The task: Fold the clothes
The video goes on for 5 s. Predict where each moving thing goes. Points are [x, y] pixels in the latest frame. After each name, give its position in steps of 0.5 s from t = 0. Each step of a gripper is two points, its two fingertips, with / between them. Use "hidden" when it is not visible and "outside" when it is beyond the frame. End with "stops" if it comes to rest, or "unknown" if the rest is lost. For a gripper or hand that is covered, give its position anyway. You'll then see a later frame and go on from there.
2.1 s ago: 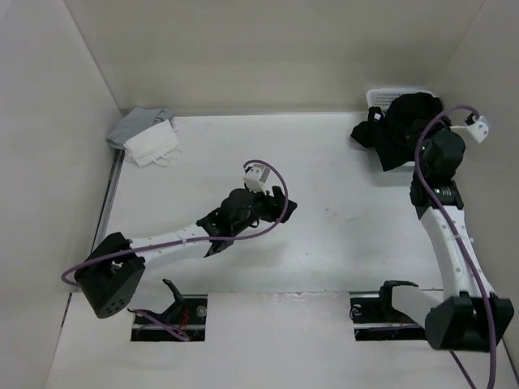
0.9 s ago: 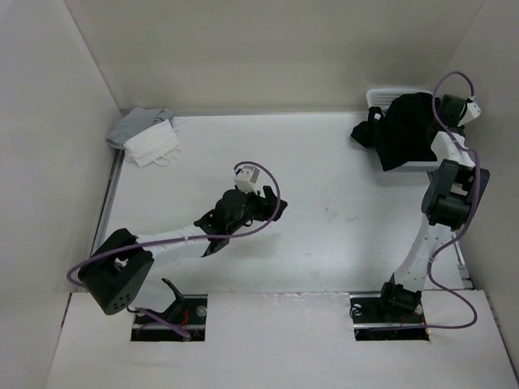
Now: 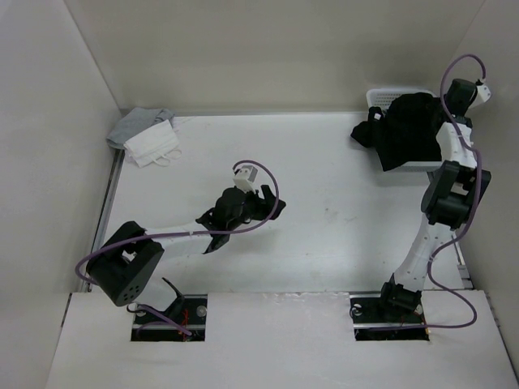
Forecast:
black tank top: [395, 134] [395, 134] [395, 133] [401, 92] [316, 179] [263, 237] [263, 240] [264, 241] [263, 233] [260, 193] [246, 192]
robot's left gripper: [268, 201]/[285, 203] [266, 200]/[283, 201] [267, 201]/[283, 202] [269, 201]/[284, 201] [234, 179]/[249, 175] [206, 190]/[219, 181] [230, 220]/[241, 217] [235, 223]/[250, 221] [230, 235]/[240, 233] [233, 227]/[235, 227] [208, 156]/[210, 155]
robot's right gripper: [434, 105]/[435, 108] [431, 109]/[441, 122] [429, 124]/[430, 124] [449, 44]/[449, 45] [370, 50]/[370, 50] [271, 213]/[273, 213] [295, 219]/[301, 220] [289, 221]/[303, 223] [270, 199]/[277, 200] [270, 184]/[270, 184] [318, 163]/[318, 163]

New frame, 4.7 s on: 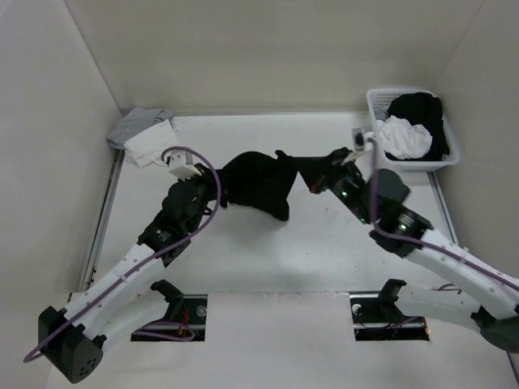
black tank top: [259, 182] [239, 198] [231, 194] [245, 176] [250, 169] [258, 175] [265, 180] [265, 181] [273, 181] [278, 181] [278, 181]
robot's left gripper: [223, 169]/[225, 169] [173, 141]/[175, 140] [212, 97]/[215, 96] [217, 122]/[232, 118] [190, 191]/[202, 185] [189, 202]/[200, 195] [198, 213]/[210, 208] [193, 220]/[205, 214] [194, 219]/[206, 213] [194, 224]/[204, 217] [202, 227]/[210, 222]
robot's right gripper: [293, 158]/[293, 158] [338, 175]/[338, 175] [298, 172]/[298, 172] [311, 130]/[320, 135] [261, 241]/[273, 239] [258, 231]/[258, 231] [309, 235]/[315, 235] [299, 240]/[305, 242] [304, 242]/[304, 242] [337, 220]/[337, 220] [336, 223]/[336, 223]

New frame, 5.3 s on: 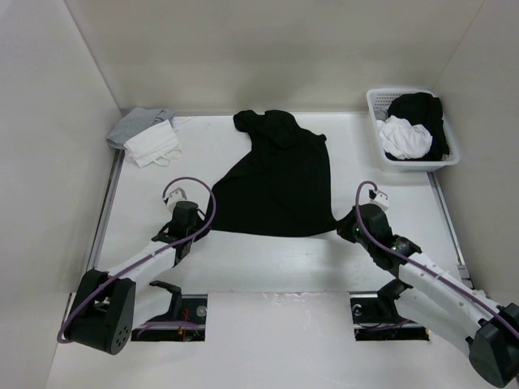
black tank top: [278, 181] [273, 183] [262, 189] [262, 141] [264, 69] [270, 126] [258, 191] [258, 200] [261, 185] [265, 163] [264, 162]
robot's left gripper: [204, 225]/[206, 224] [179, 158]/[181, 158] [123, 99]/[126, 98] [174, 76]/[176, 74] [141, 14]/[143, 12] [186, 144]/[188, 143] [186, 214]/[188, 212] [184, 214]/[186, 212] [186, 158]/[187, 157] [202, 116]/[204, 114] [204, 144]/[211, 137]
robot's right gripper: [336, 223]/[336, 223] [363, 179]/[363, 179] [409, 107]/[409, 107] [344, 56]/[344, 56] outside [348, 158]/[348, 158] [326, 248]/[326, 248] [324, 241]/[324, 241] [337, 173]/[337, 173] [332, 124]/[332, 124] [325, 145]/[325, 145]

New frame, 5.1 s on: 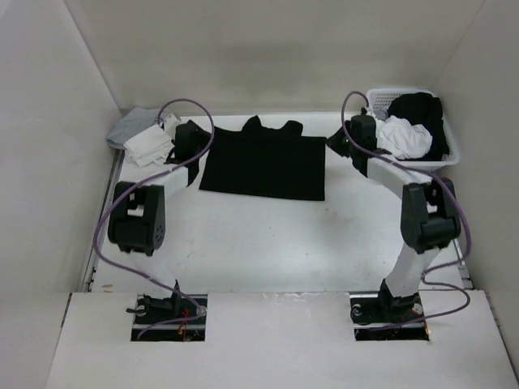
black tank top: [264, 162] [264, 162] [264, 162] [264, 162] [264, 162] [265, 165] [265, 195] [258, 233] [265, 215] [260, 191] [262, 200]
robot's left gripper: [202, 141]/[210, 134] [195, 196]/[201, 189] [199, 189]/[201, 186] [200, 187]/[201, 185] [200, 187]/[201, 186] [198, 185]/[199, 183] [161, 159]/[162, 157] [172, 182]/[173, 181] [191, 168]/[192, 166] [191, 164]/[192, 163] [183, 186]/[184, 184]
robot's right gripper: [327, 141]/[328, 142] [324, 195]/[329, 197] [323, 201]/[331, 206] [323, 198]/[329, 204] [321, 194]/[324, 197] [323, 197]/[323, 197] [356, 186]/[356, 186] [342, 198]/[342, 198] [323, 168]/[323, 168] [327, 159]/[327, 159] [328, 196]/[328, 196]

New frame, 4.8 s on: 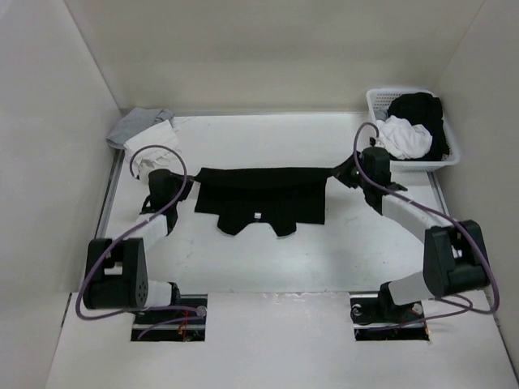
black tank top: [262, 197] [261, 206] [261, 213] [261, 213] [261, 213] [263, 214] [269, 215] [273, 216] [270, 216] stops
robot's left gripper: [190, 178]/[191, 176] [185, 197]/[186, 195] [182, 225]/[184, 218] [237, 203]/[242, 200] [252, 205]/[258, 203] [253, 202]/[258, 200] [254, 206]/[260, 205] [228, 203]/[233, 200] [227, 207]/[232, 204] [251, 203]/[258, 201] [239, 210]/[246, 206]
robot's right gripper: [331, 170]/[331, 170] [331, 212]/[331, 212] [326, 228]/[331, 232] [325, 217]/[332, 222] [321, 218]/[323, 220] [333, 218]/[333, 218] [324, 197]/[324, 197] [265, 197]/[265, 197] [251, 204]/[255, 205] [294, 202]/[294, 202] [297, 196]/[297, 196]

